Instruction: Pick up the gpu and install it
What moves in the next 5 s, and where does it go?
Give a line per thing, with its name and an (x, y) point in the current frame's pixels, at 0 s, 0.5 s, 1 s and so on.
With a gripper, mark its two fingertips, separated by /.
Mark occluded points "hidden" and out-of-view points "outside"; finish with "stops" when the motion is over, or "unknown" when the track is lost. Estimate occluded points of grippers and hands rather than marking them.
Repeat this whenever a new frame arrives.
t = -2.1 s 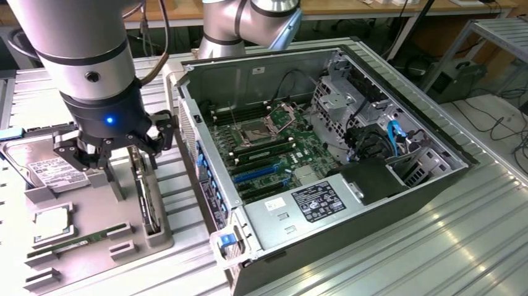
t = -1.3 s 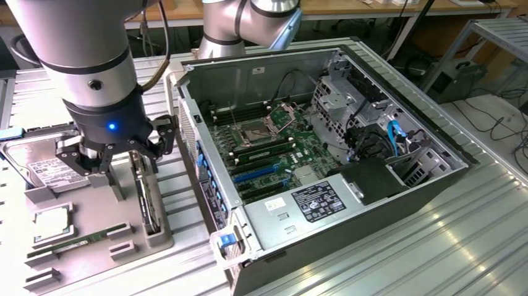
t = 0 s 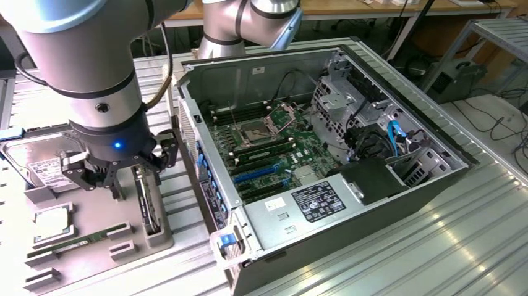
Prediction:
gripper: (157, 182)/(119, 194) (157, 185)/(121, 197) (158, 188)/(122, 200) (159, 192)/(124, 204) (159, 192)/(124, 204) (160, 194)/(125, 205) (159, 194)/(125, 205) (160, 196)/(126, 207) (160, 197)/(127, 207) (157, 199)/(132, 206) (158, 198)/(133, 205)

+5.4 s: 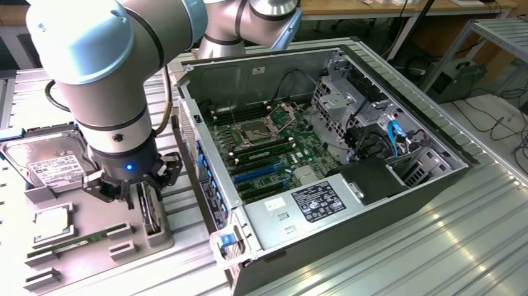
graphics card (GPU): (145, 194) (145, 194) (145, 194) (145, 194) (144, 192) (141, 187) (138, 183) (137, 181) stops
gripper: (159, 198)/(133, 205) (158, 198)/(134, 205) (152, 201)/(141, 204) (152, 201)/(141, 204) (150, 194)/(139, 198) (148, 188)/(136, 191) (147, 186)/(135, 189) (147, 184)/(134, 187) stops

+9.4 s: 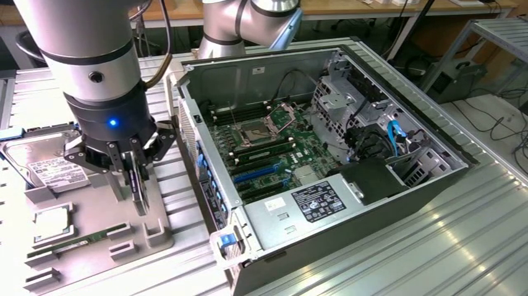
graphics card (GPU): (134, 175) (134, 175) (133, 173) (133, 172) (132, 170) (132, 168) (131, 166) (130, 165) stops
gripper: (144, 177)/(132, 181) (144, 177)/(131, 180) (144, 176)/(131, 179) (143, 174)/(130, 177) (143, 172)/(130, 175) (142, 170)/(129, 174) (142, 169)/(128, 172) (141, 168)/(128, 171) stops

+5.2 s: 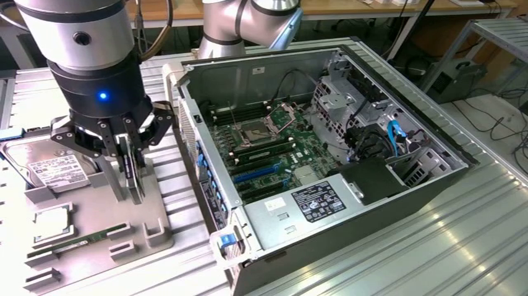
graphics card (GPU): (129, 162) (129, 161) (128, 159) (127, 157) (126, 154) (126, 151) (125, 148) (124, 145) (123, 143) (122, 140) (121, 138)
gripper: (140, 164)/(127, 167) (140, 163)/(126, 166) (139, 161)/(125, 164) (138, 158)/(124, 161) (137, 155)/(123, 158) (136, 152)/(122, 155) (135, 149)/(121, 152) (135, 147)/(120, 150) (134, 144)/(119, 147) (133, 141)/(118, 145) (132, 140)/(117, 143)

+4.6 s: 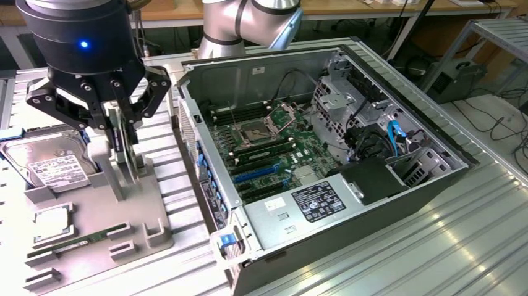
graphics card (GPU): (122, 140) (121, 137) (120, 135) (120, 132) (119, 129) (118, 126) (117, 123) (116, 121) (116, 120) (117, 120) (121, 120)
gripper: (133, 141)/(118, 144) (132, 139)/(117, 142) (131, 137)/(116, 140) (131, 134)/(115, 137) (129, 130)/(113, 133) (128, 127)/(112, 130) (127, 125)/(111, 128) (127, 122)/(110, 125) (127, 122)/(110, 125) (127, 122)/(111, 125) (131, 121)/(115, 124)

